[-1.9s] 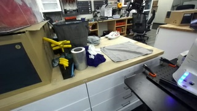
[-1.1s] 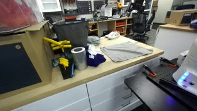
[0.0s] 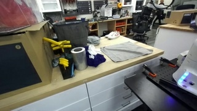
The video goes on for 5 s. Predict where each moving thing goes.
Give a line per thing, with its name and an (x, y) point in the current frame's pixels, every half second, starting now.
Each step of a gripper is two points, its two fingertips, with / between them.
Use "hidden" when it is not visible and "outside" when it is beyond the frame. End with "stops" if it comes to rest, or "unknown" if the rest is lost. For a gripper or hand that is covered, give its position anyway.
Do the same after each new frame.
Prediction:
gripper: (146, 29)/(137, 28) (148, 31)/(140, 31) (148, 32)/(140, 31) (146, 39)/(138, 39) (149, 44)/(141, 44) (156, 47)/(147, 48) (157, 49)/(148, 49) (155, 49)/(147, 50) (153, 51)/(149, 51) (150, 49)/(149, 49) (146, 44)/(146, 44)

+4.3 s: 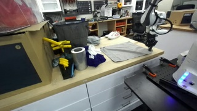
grey towel: (126, 51) (125, 51) (125, 51) (123, 51) (121, 51) (120, 52) (119, 52) stops
gripper: (151, 50)/(150, 51) (148, 46)/(148, 46) (143, 42)/(143, 42) (137, 39)/(137, 39) (131, 39)/(130, 39) (124, 41)/(124, 41) (120, 42)/(120, 42) (118, 46)/(118, 46) (118, 48)/(118, 48) (118, 49)/(118, 49) (117, 51)/(117, 51)

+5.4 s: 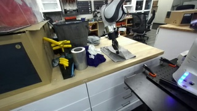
gripper: (118, 54)/(118, 54) (119, 55)/(119, 56) (118, 54)/(117, 55) (118, 48)/(113, 49) (124, 44)/(117, 44) (125, 41)/(117, 41) (124, 41)/(116, 41) (124, 44)/(117, 44) (118, 42)/(110, 43) (114, 43)/(107, 43) (112, 46)/(105, 46)

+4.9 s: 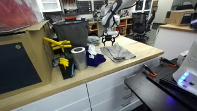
gripper: (112, 46)/(105, 46) (111, 46)/(104, 46) (110, 47)/(105, 47) (109, 47)/(107, 47) (108, 47)/(107, 47) (109, 47)/(106, 47) (108, 45)/(105, 45) (107, 44)/(105, 44) (107, 45)/(105, 45) stops

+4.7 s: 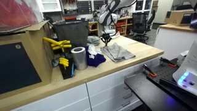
grey towel: (118, 53) (118, 53) (117, 53) (117, 52) (117, 53) (117, 53) (117, 53) (117, 53) (118, 53) (119, 52) (122, 51)
gripper: (107, 46)/(106, 46) (106, 45)/(106, 45) (104, 42)/(103, 42) (101, 43)/(101, 43) (102, 42)/(99, 43) (105, 41)/(101, 42) (109, 46)/(109, 46) (111, 47)/(111, 47) (112, 47)/(112, 47) (116, 46)/(116, 46) (123, 46)/(123, 46)

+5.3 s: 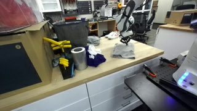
gripper: (127, 45)/(127, 45) (127, 44)/(127, 44) (124, 42)/(124, 42) (116, 41)/(115, 42) (109, 41)/(103, 42) (108, 47)/(102, 48) (114, 48)/(111, 50) (118, 49)/(116, 54) (126, 54)/(123, 59) (125, 53)/(122, 58) (121, 54)/(119, 59)

